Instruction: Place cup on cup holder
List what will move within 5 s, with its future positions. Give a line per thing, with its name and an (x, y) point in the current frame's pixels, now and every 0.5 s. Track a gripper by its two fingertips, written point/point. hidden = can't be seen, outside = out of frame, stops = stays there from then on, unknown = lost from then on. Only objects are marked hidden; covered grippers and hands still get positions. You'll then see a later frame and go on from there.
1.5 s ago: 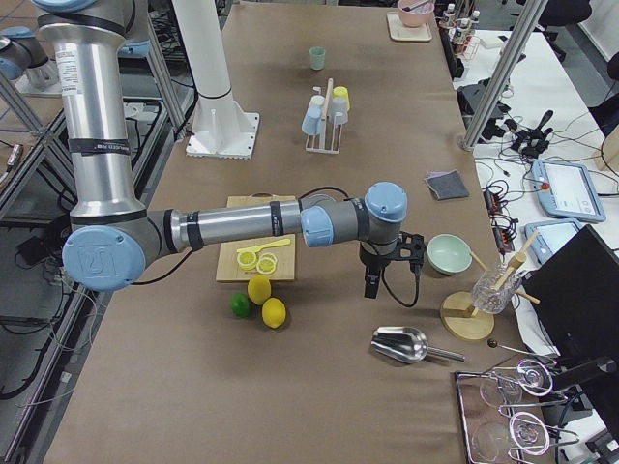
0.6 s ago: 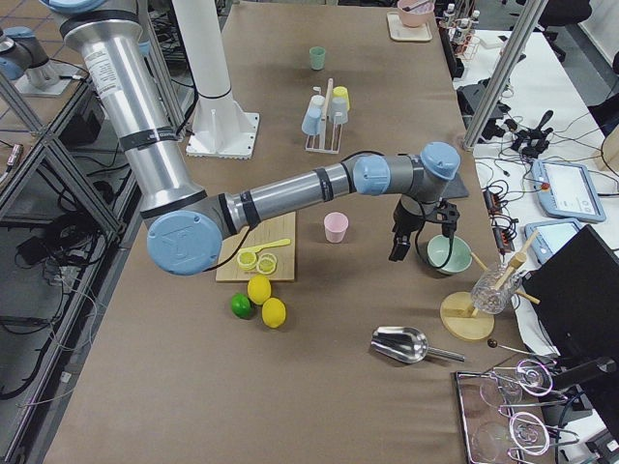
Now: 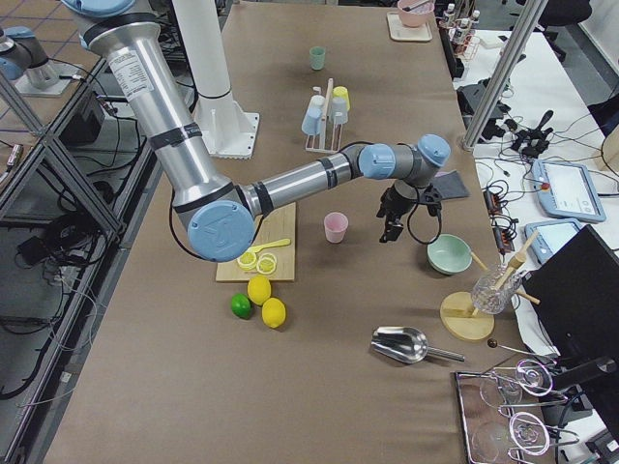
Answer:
pink cup: (336, 227) (336, 227) (336, 227) (336, 227) (336, 227) (336, 227) (336, 227) (336, 227) (342, 223) (347, 220) (355, 208)
robot's left gripper: outside outside outside (389, 8)/(391, 19) (372, 28)/(372, 39) (357, 36)/(356, 46) (342, 47)/(341, 56) (335, 48)/(335, 57) (330, 50)/(329, 59) (325, 49)/(325, 58) (324, 48)/(324, 57)
robot's right gripper: (376, 219)/(380, 242) (369, 220)/(375, 242) (365, 217)/(369, 238) (355, 216)/(357, 236) (346, 218)/(347, 238) (340, 221)/(341, 241) (337, 224)/(338, 243) (335, 224)/(336, 243) (334, 224)/(333, 240) (342, 220)/(342, 236) (357, 208)/(359, 225)

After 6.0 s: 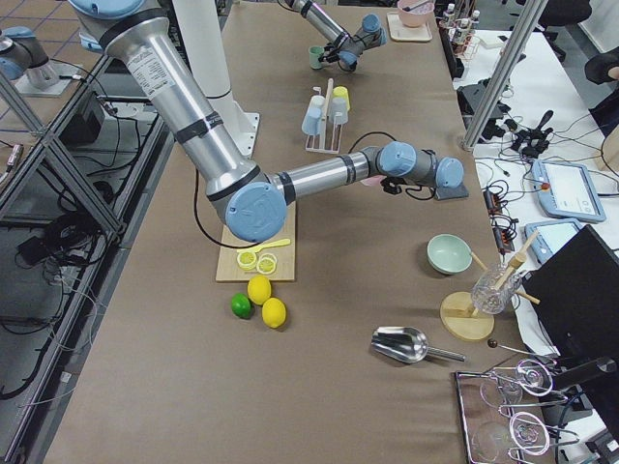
pink cup: (373, 175) (375, 160) (378, 147) (382, 139) (386, 131) (377, 122) (366, 113) (355, 104) (348, 99) (343, 97) (339, 99)
green cup: (317, 58) (321, 53) (330, 47) (352, 41) (374, 35) (386, 30) (393, 25) (388, 16) (382, 9) (373, 13) (360, 31)
robot's left gripper: (317, 51)/(317, 60) (316, 51)/(316, 58) (330, 42)/(331, 47) (352, 34)/(352, 36) (376, 31)/(375, 32) (392, 28)/(390, 28) (395, 24)/(392, 23) (390, 16)/(385, 15) (386, 6)/(381, 2) (373, 13)/(366, 7) (361, 38)/(353, 32)
robot's right gripper: (374, 158)/(377, 177) (377, 140)/(382, 156) (379, 127)/(390, 139) (383, 126)/(400, 129) (378, 125)/(397, 123) (366, 118)/(385, 114) (350, 109)/(368, 105) (346, 102)/(364, 96) (340, 97)/(357, 91) (330, 94)/(347, 88) (324, 97)/(340, 91)

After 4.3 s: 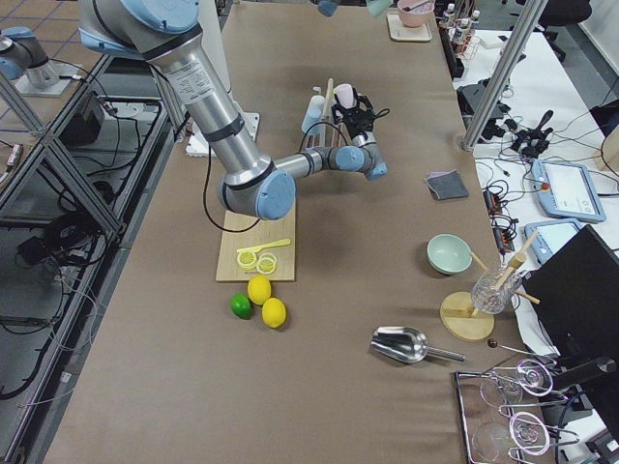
pink cup: (344, 96) (341, 98) (337, 100) (334, 104) (335, 113) (337, 123) stops
green cup: (378, 5) (365, 23) (352, 42) (340, 57) (331, 63) (321, 69) (321, 70) (322, 71) (322, 72) (323, 76) (322, 80)
robot's left gripper: (380, 6)/(373, 0) (366, 26)/(359, 19) (354, 50)/(345, 45) (342, 61)/(332, 58) (333, 63)/(322, 61) (325, 69)/(314, 67) (321, 74)/(310, 72) (323, 74)/(312, 72) (325, 72)/(314, 70) (325, 75)/(315, 73) (326, 78)/(316, 77)
robot's right gripper: (335, 94)/(352, 89) (326, 95)/(342, 90) (324, 99)/(340, 94) (325, 100)/(344, 94) (328, 102)/(351, 95) (339, 106)/(363, 100) (354, 107)/(377, 107) (367, 115)/(385, 126) (373, 126)/(384, 145) (374, 137)/(370, 162) (359, 150)/(347, 173)

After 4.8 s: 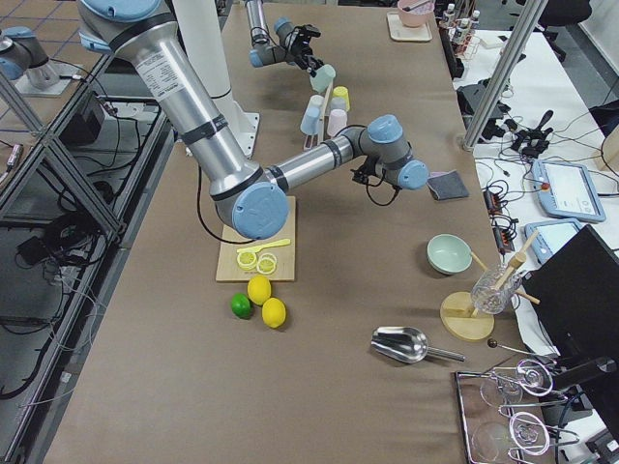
green cup: (323, 78) (320, 85) (316, 92) stops
robot's left gripper: (326, 78)/(315, 77) (326, 77)/(316, 76) (328, 76)/(313, 74) (339, 70)/(325, 71) (368, 62)/(359, 69) (384, 44)/(378, 53) (382, 22)/(377, 33) (360, 6)/(358, 17) outside/(338, 5) (335, 0)/(333, 9) (335, 3)/(334, 11)
robot's right gripper: (366, 145)/(355, 168) (343, 165)/(335, 188) (341, 190)/(342, 214) (339, 211)/(346, 236) (343, 226)/(353, 251) (345, 251)/(353, 277) (345, 263)/(346, 290) (345, 270)/(340, 297) (349, 275)/(342, 303) (354, 282)/(345, 311) (355, 283)/(346, 312)

